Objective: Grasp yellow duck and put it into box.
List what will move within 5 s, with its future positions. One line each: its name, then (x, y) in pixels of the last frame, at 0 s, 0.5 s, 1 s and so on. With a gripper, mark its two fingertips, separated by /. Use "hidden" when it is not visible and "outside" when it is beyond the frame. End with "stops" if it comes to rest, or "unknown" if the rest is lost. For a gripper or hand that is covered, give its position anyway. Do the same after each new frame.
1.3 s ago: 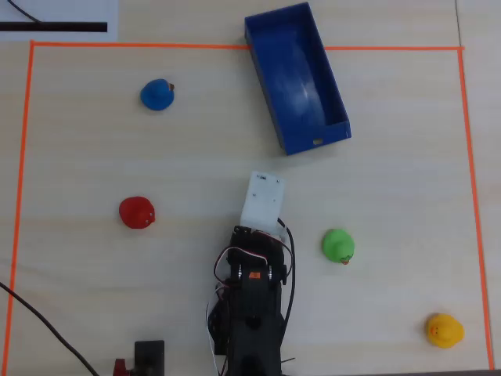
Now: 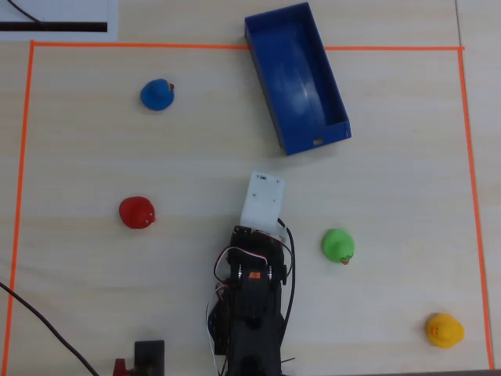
gripper: (254, 232)/(254, 232) (254, 232)/(254, 232) (254, 232)/(254, 232) (254, 232)/(254, 232) (258, 224)/(258, 224) (301, 162)/(301, 162) (467, 217)/(468, 212) (458, 349)/(466, 333) (430, 362)/(444, 325) (437, 368)/(449, 330) (440, 357)/(449, 319)

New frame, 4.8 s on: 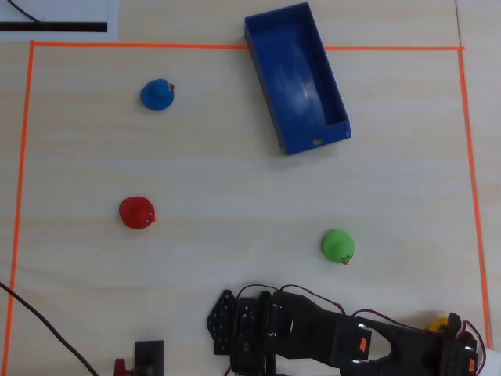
yellow rubber duck: (445, 331) (445, 331) hidden hidden hidden hidden hidden hidden (283, 76) (284, 84) (282, 79)
gripper: (441, 360)/(452, 323) (444, 358)/(451, 320) (452, 354)/(453, 349) (460, 320)/(462, 315) (391, 184)/(391, 179) (280, 130)/(276, 127) (306, 97)/(303, 94) (312, 80)/(308, 77) (316, 85)/(301, 72) (293, 95)/(293, 95) (235, 225)/(235, 225)

